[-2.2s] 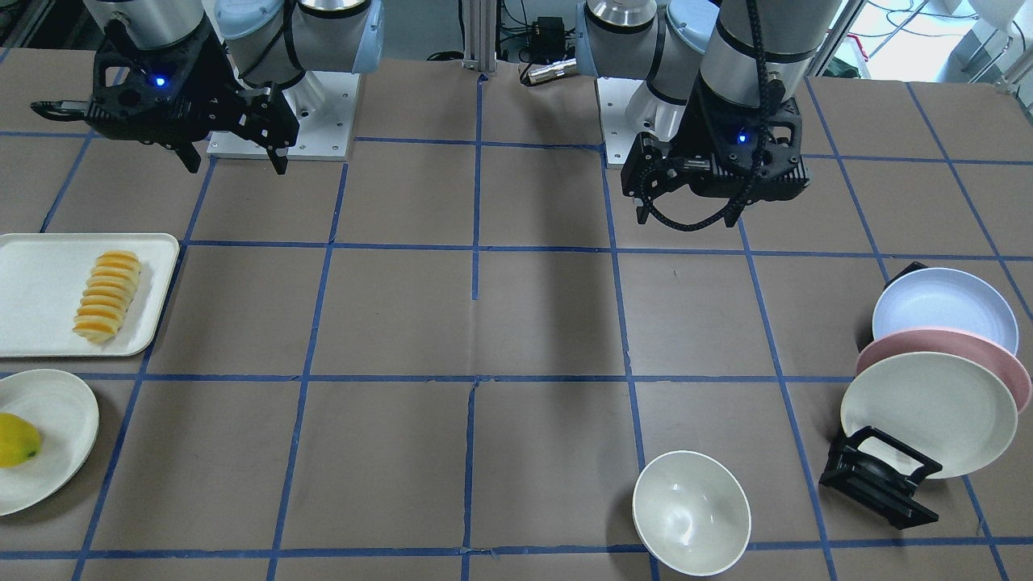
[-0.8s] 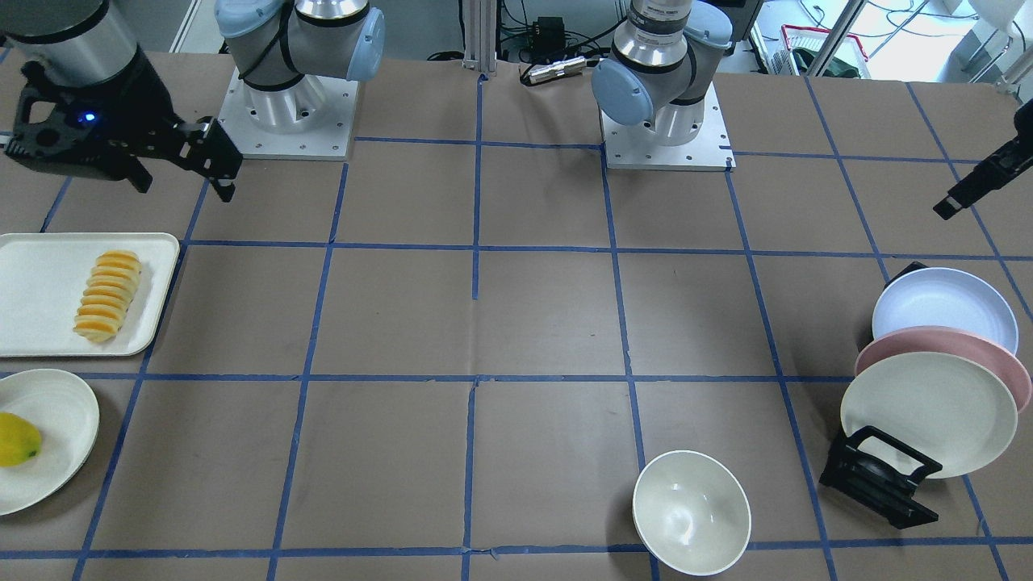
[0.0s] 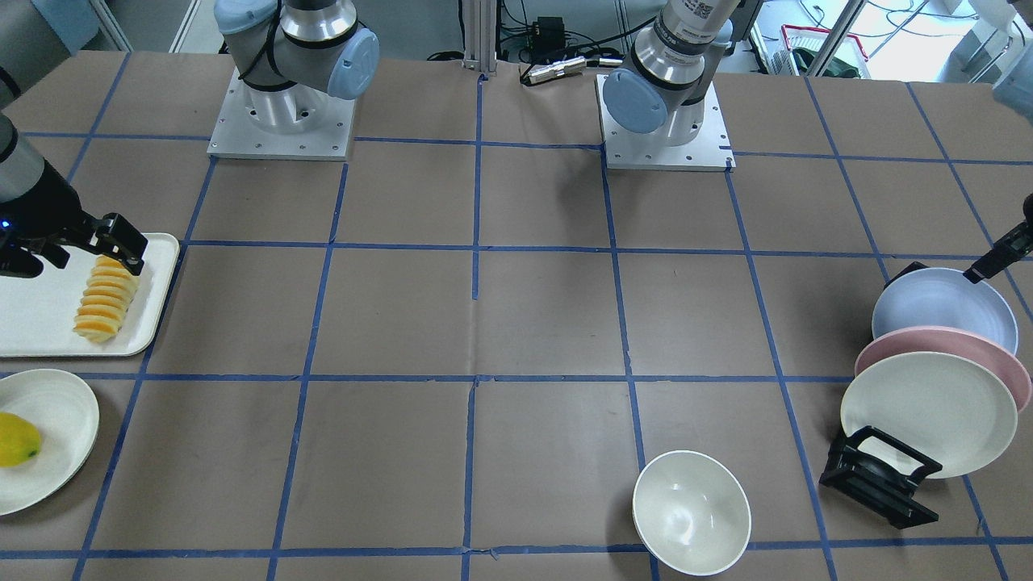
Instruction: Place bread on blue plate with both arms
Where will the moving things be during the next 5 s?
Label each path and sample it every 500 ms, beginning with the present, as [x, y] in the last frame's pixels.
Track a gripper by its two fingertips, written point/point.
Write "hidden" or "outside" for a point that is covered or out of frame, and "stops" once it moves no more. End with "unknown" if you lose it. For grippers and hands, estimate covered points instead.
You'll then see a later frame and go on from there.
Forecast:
ridged yellow bread: [107, 295] [107, 295] [107, 295] [107, 295] [108, 294] [108, 294] [87, 284] [99, 279] [116, 276] [133, 272] [148, 272]
blue plate: [944, 316] [944, 316] [944, 316] [943, 316] [942, 315] [941, 315] [944, 313] [924, 290] [900, 264] [875, 237] [760, 267]
robot's left gripper: [1010, 249]/[972, 279] [1012, 265]/[975, 294] [1001, 272]/[969, 298] [1002, 278]/[979, 297] [991, 288]/[978, 299] [987, 297]/[983, 299] [989, 296]/[989, 296] [997, 267]/[997, 267] [1006, 200]/[1006, 200] [947, 198]/[947, 198] [819, 231]/[819, 231]
robot's right gripper: [136, 270]/[67, 264] [108, 291]/[43, 287] [119, 299]/[61, 295] [123, 299]/[67, 293] [131, 302]/[79, 297] [119, 301]/[101, 299] [94, 290]/[84, 289] [78, 286]/[70, 285] [106, 280]/[98, 279] [139, 277]/[131, 277] [152, 275]/[144, 274]

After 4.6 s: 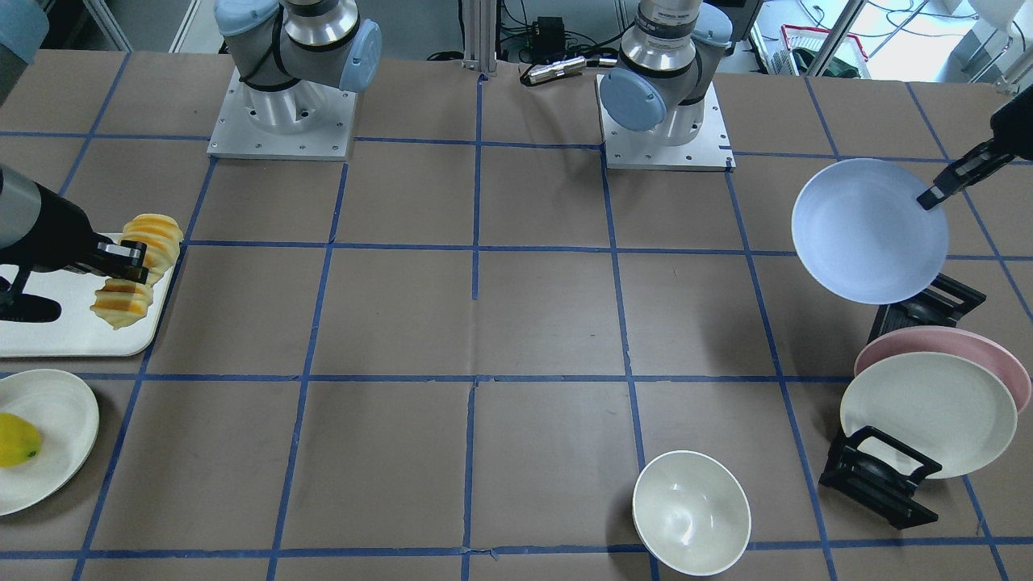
ridged yellow bread: [137, 271] [151, 272] [165, 272] [216, 284] [306, 306] [396, 328] [431, 335] [464, 341] [485, 344] [491, 345] [494, 345]
blue plate: [870, 231] [728, 278] [587, 324] [506, 351] [490, 355] [473, 360] stops
robot's left gripper: [922, 205]/[922, 205] [789, 244]/[789, 244] [627, 305]/[627, 305] [543, 327]/[543, 327] [550, 331]/[527, 340] [662, 292]/[605, 306] [752, 204]/[678, 205] [766, 207]/[687, 205] [772, 234]/[692, 236] [764, 236]/[686, 236] [759, 233]/[681, 233]
robot's right gripper: [144, 277]/[136, 276] [155, 275]/[147, 275] [172, 277]/[164, 277] [204, 287]/[196, 287] [307, 311]/[299, 311] [399, 332]/[392, 332] [463, 334]/[457, 333] [476, 341]/[470, 341] [492, 344]/[471, 344] [506, 343]/[450, 342] [429, 331]/[365, 325]

